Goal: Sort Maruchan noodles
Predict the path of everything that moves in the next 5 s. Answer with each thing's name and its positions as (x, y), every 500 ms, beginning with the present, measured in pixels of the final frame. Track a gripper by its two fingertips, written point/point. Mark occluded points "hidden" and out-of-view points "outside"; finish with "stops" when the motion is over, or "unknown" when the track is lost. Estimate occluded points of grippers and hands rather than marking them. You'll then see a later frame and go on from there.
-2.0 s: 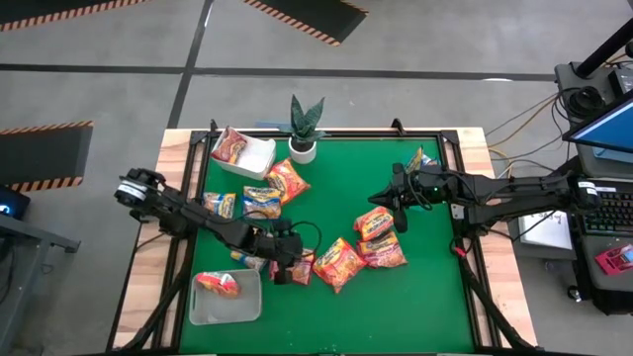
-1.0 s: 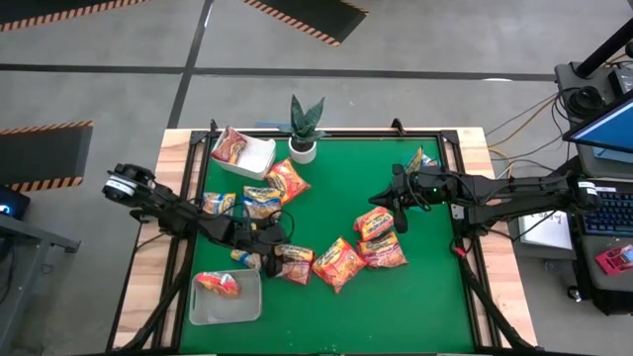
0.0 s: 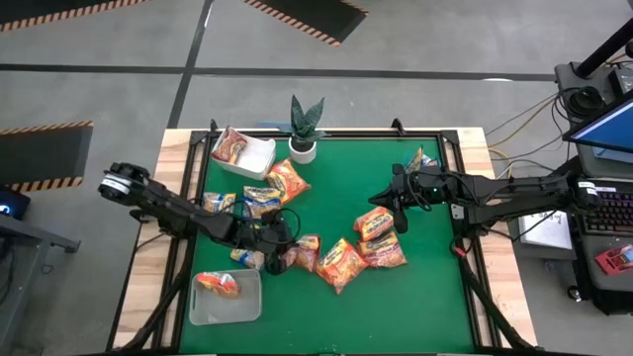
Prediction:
dark red noodle packet: (301, 253) (286, 225) (270, 196) (255, 168) (250, 162) (249, 160) hidden (247, 154) stops
robot's left gripper: (298, 244)/(298, 244) (249, 161)/(249, 161) (223, 134)/(223, 134) (235, 138)/(235, 138) (239, 147)/(241, 148) (237, 142)/(242, 146) (248, 158)/(254, 163) (281, 217)/(282, 222) (276, 191)/(279, 195) (278, 198)/(279, 203) (264, 175)/(267, 180)
robot's right gripper: (369, 201)/(369, 201) (369, 201)/(369, 201) (369, 201)/(369, 201) (369, 201)/(369, 201) (369, 201)/(369, 201) (369, 201)/(369, 201) (369, 201)/(369, 201) (364, 205)/(364, 205) (343, 204)/(343, 204) (321, 195)/(321, 195) (298, 182)/(298, 182)

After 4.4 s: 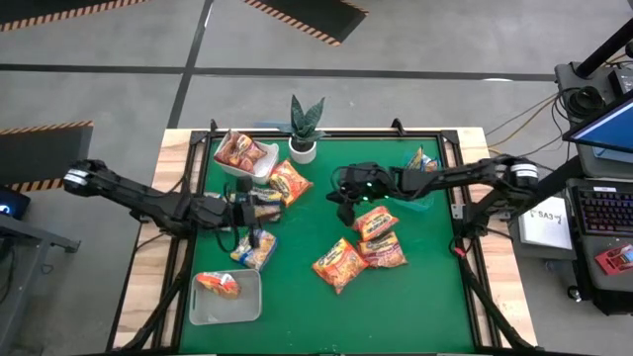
orange noodle packet: (290, 183) (293, 189) (296, 195) (299, 201) (304, 211) (309, 221) (313, 226) stops
robot's left gripper: (282, 204)/(283, 210) (264, 176)/(267, 181) (263, 175)/(266, 180) (264, 175)/(267, 180) (278, 189)/(280, 195) (292, 205)/(295, 211) (299, 208)/(307, 218) (301, 211)/(311, 219) (296, 212)/(305, 221) stops
robot's right gripper: (326, 197)/(326, 197) (302, 183)/(302, 183) (295, 180)/(295, 180) (309, 205)/(309, 205) (324, 224)/(324, 224) (326, 222)/(326, 222) stops

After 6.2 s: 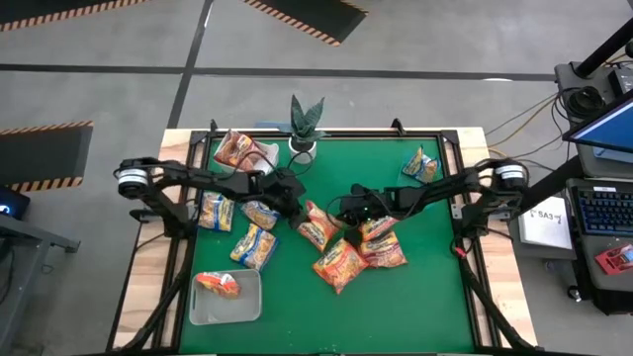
orange noodle packet: (318, 225) (295, 246) hidden hidden (224, 296) hidden hidden (225, 298) stops
robot's left gripper: (310, 221)/(310, 221) (293, 239)/(293, 239) (243, 277)/(243, 277) (223, 292)/(223, 292) (217, 292)/(215, 294) (219, 282)/(213, 294) (270, 255)/(268, 265) (300, 242)/(298, 247) (307, 223)/(307, 229) stops
robot's right gripper: (335, 218)/(335, 218) (353, 207)/(353, 207) (354, 204)/(354, 204) (351, 208)/(351, 208) (351, 207)/(351, 207) (351, 208)/(351, 208) (352, 209)/(352, 209) (377, 225)/(377, 225) (388, 228)/(388, 224) (383, 232)/(380, 215) (380, 224)/(379, 216)

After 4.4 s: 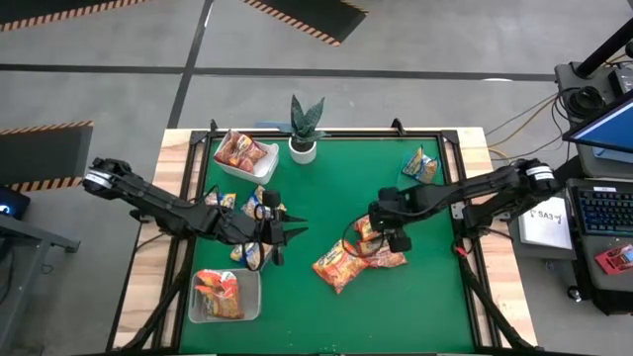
orange noodle packet: (374, 223) (371, 217) (365, 213) (353, 208) (326, 217) (300, 231) (296, 244) (296, 246) (296, 248) (296, 249) (262, 278)
robot's left gripper: (307, 220)/(307, 226) (307, 220)/(307, 226) (307, 221)/(307, 226) (282, 218)/(283, 224) (271, 210)/(272, 217) (253, 220)/(253, 224) (267, 233)/(267, 246) (292, 230)/(294, 249) (298, 245)/(298, 251) (294, 247)/(294, 248) (258, 273)/(258, 273)
robot's right gripper: (385, 234)/(381, 216) (380, 225)/(379, 214) (380, 219)/(380, 218) (371, 211)/(371, 211) (331, 214)/(331, 214) (304, 234)/(304, 234) (302, 246)/(302, 246) (304, 249)/(304, 249) (304, 249)/(304, 248) (322, 239)/(319, 227) (344, 228)/(340, 215)

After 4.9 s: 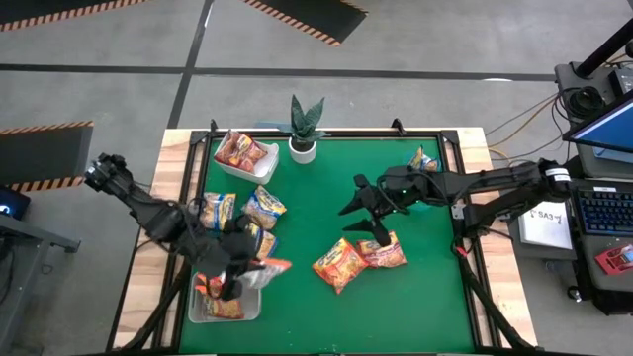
orange noodle packet: (265, 273) (251, 296) (248, 301) (242, 300) (238, 300) (238, 300) (239, 298) (238, 291) stops
robot's left gripper: (265, 266)/(265, 266) (249, 297)/(249, 297) (251, 300)/(251, 300) (244, 302)/(244, 302) (223, 301)/(224, 308) (220, 319)/(220, 323) (237, 332)/(238, 332) (239, 307)/(239, 307) (241, 307)/(241, 307) (231, 306)/(231, 306) (236, 307)/(236, 307)

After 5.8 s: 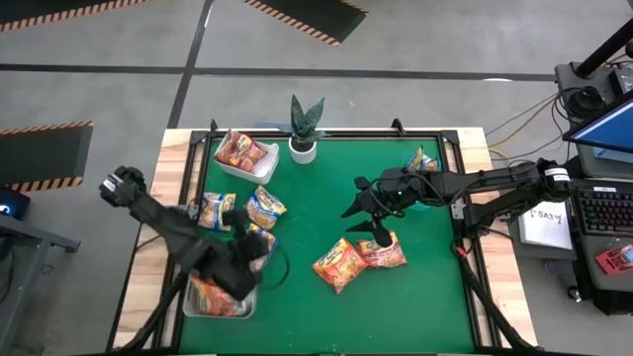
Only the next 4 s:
blue noodle packet: (263, 208) (275, 210) (287, 213) (294, 215) stops
robot's left gripper: (266, 240)/(266, 240) (264, 215)/(264, 215) (267, 208)/(267, 208) (304, 215)/(304, 215) (282, 218)/(282, 218) (281, 214)/(281, 214) (280, 217)/(280, 217) (282, 222)/(282, 222) (289, 220)/(289, 220)
robot's right gripper: (346, 230)/(342, 218) (346, 225)/(343, 214) (346, 222)/(347, 213) (343, 207)/(346, 199) (336, 197)/(341, 188) (309, 199)/(314, 188) (301, 206)/(305, 195) (297, 209)/(300, 199) (295, 213)/(297, 205)

